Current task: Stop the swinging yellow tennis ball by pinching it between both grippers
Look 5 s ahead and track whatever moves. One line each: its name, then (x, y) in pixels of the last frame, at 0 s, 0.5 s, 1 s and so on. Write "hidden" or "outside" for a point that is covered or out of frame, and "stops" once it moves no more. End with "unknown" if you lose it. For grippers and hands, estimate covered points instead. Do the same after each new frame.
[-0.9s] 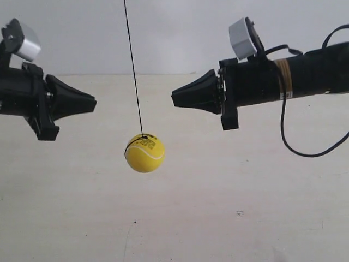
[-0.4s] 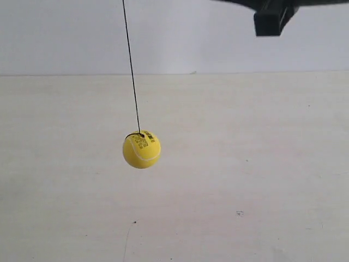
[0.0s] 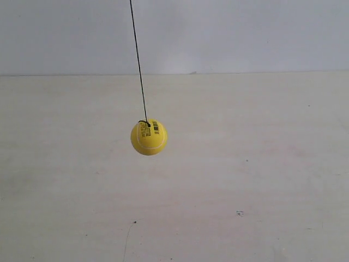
yellow tennis ball: (149, 137) (144, 157) (146, 144) (143, 157) (137, 148) (152, 155) (144, 150) (138, 149) (140, 160) (140, 156) (140, 148)

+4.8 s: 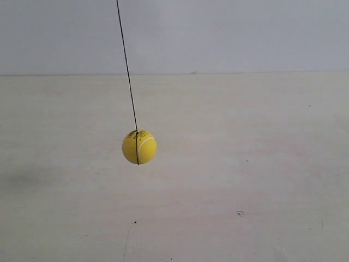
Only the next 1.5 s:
yellow tennis ball: (140, 147) (141, 150) (142, 153) (143, 156)

